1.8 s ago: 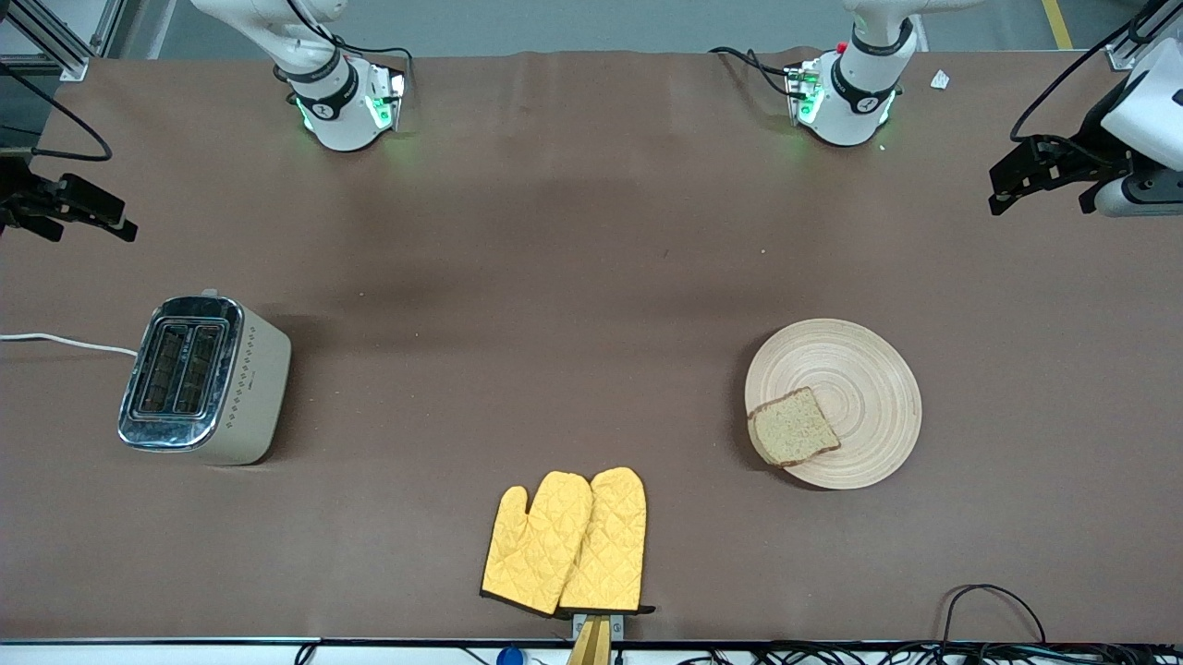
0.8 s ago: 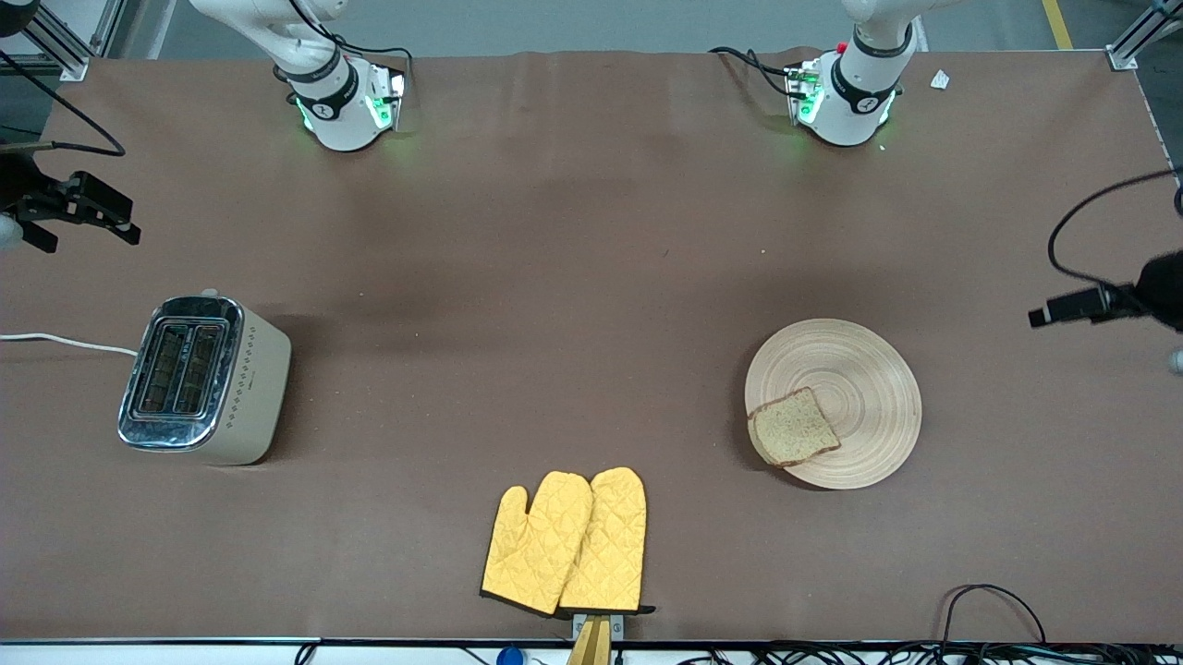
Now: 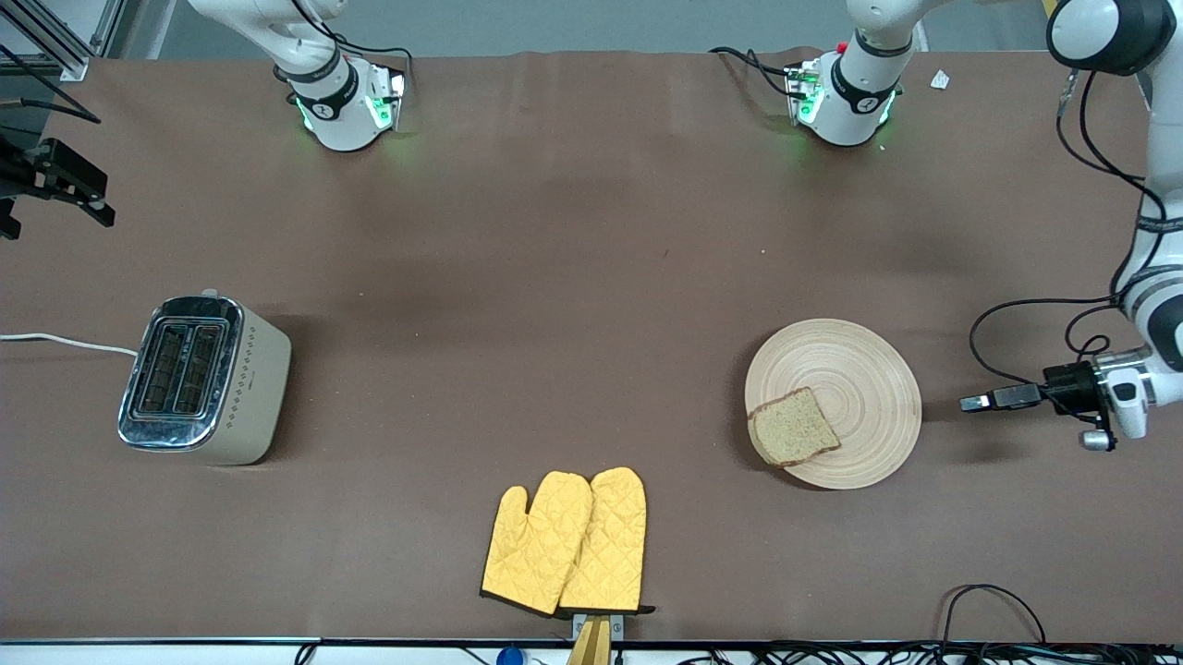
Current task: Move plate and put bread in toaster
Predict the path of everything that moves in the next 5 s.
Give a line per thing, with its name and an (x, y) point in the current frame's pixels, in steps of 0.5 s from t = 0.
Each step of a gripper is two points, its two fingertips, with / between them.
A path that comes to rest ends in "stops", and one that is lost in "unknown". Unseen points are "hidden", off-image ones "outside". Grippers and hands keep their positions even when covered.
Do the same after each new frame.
round wooden plate: (834, 403) (834, 403) (831, 403) (813, 401) (689, 388) (585, 370) (564, 363) stops
slice of bread: (793, 427) (793, 427) (790, 427) (771, 424) (640, 404) (537, 387) (519, 380) stops
robot's left gripper: (963, 406)/(967, 408) (920, 411)/(921, 414) (890, 408)/(891, 411) (877, 411)/(877, 412) (760, 406)/(761, 408) (628, 381)/(630, 383) (616, 372)/(622, 377) (679, 421)/(700, 428) (817, 432)/(843, 432) (896, 334)/(950, 329) (1000, 254)/(1079, 243)
robot's right gripper: (22, 233)/(109, 222) (21, 232)/(108, 221) (25, 229)/(110, 222) (28, 230)/(111, 223) (58, 236)/(135, 226) (140, 301)/(207, 290) (238, 377)/(299, 365) (376, 417)/(429, 399) (431, 420)/(479, 401) (451, 411)/(487, 396) (467, 400)/(497, 386)

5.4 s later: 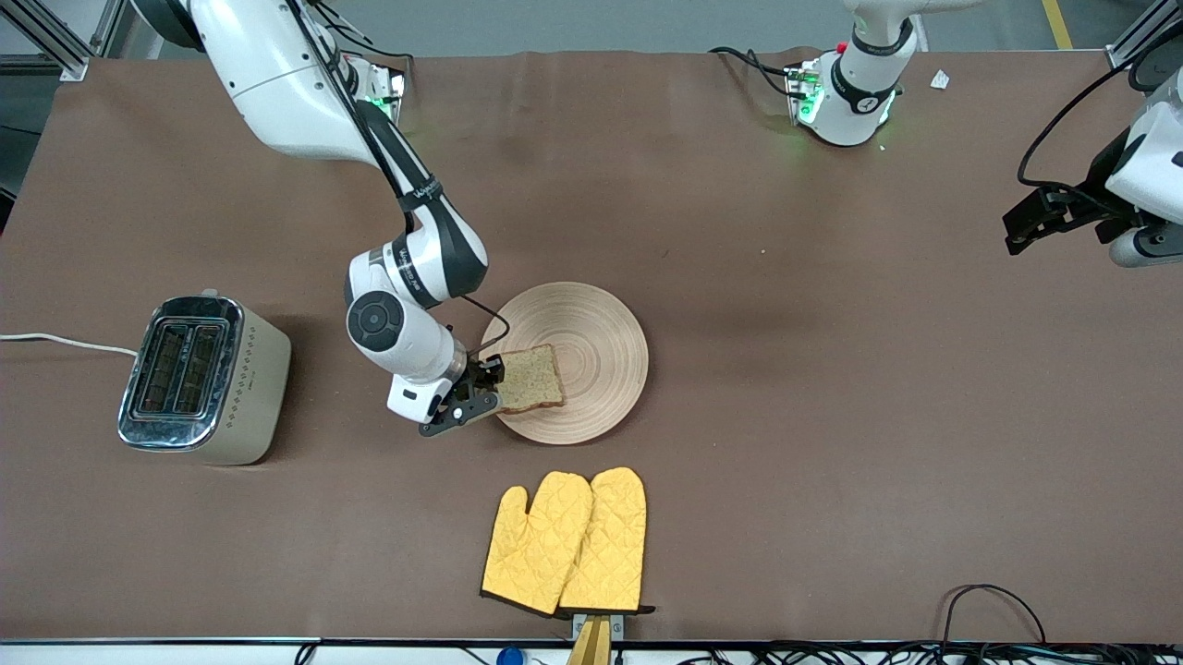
slice of bread: (519, 379) (519, 379) (484, 371) (450, 364) (339, 359) (232, 360) (195, 371) (180, 381) (181, 382) hidden hidden
robot's right gripper: (472, 398)/(493, 388) (481, 393)/(484, 392) (481, 383)/(484, 383) (429, 361)/(432, 360) (296, 350)/(300, 350) (176, 345)/(180, 345) (96, 351)/(101, 351) (105, 363)/(110, 363) (120, 359)/(125, 359) (138, 349)/(143, 349) (136, 338)/(140, 338)

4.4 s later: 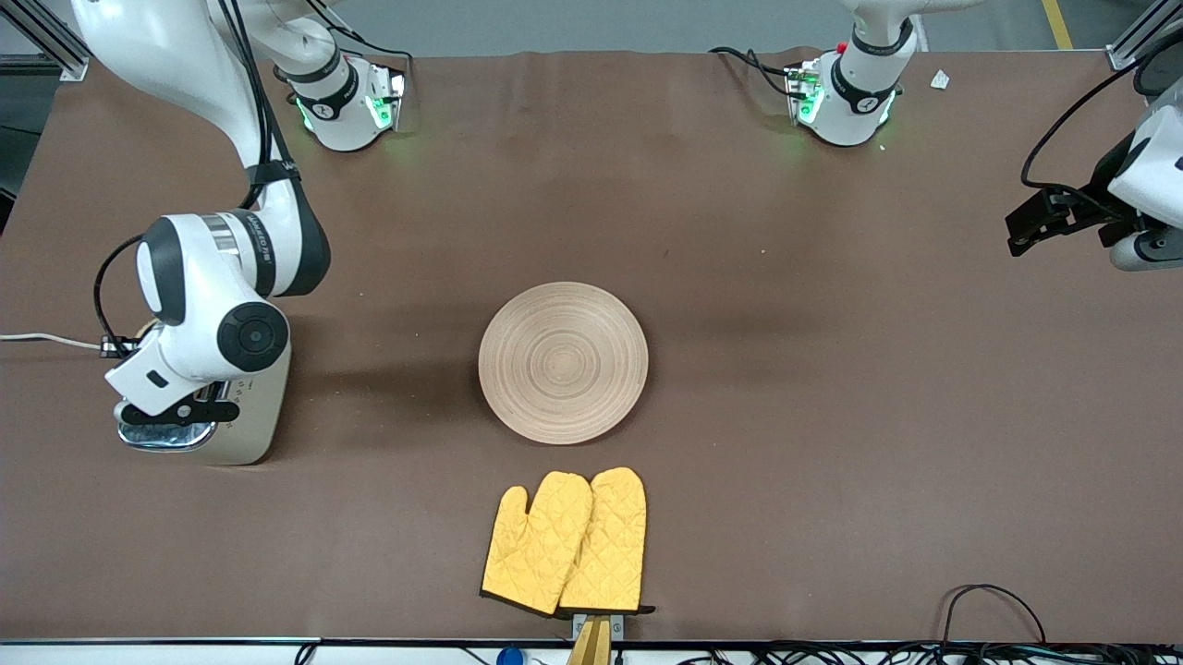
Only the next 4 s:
robot's left gripper: (1015, 249)/(1098, 241) (1018, 248)/(1101, 240) (1018, 248)/(1101, 240) (1017, 248)/(1100, 240) (1016, 248)/(1099, 240) (1016, 248)/(1100, 240) (1015, 245)/(1099, 238) (1009, 241)/(1093, 234) (993, 233)/(1076, 230)
robot's right gripper: (137, 351)/(141, 352) (137, 340)/(140, 340) (140, 340)/(144, 340) (158, 376)/(161, 376) (178, 383)/(211, 382) (261, 372)/(332, 373) (170, 279)/(249, 285) outside/(72, 223) (45, 223)/(119, 220)

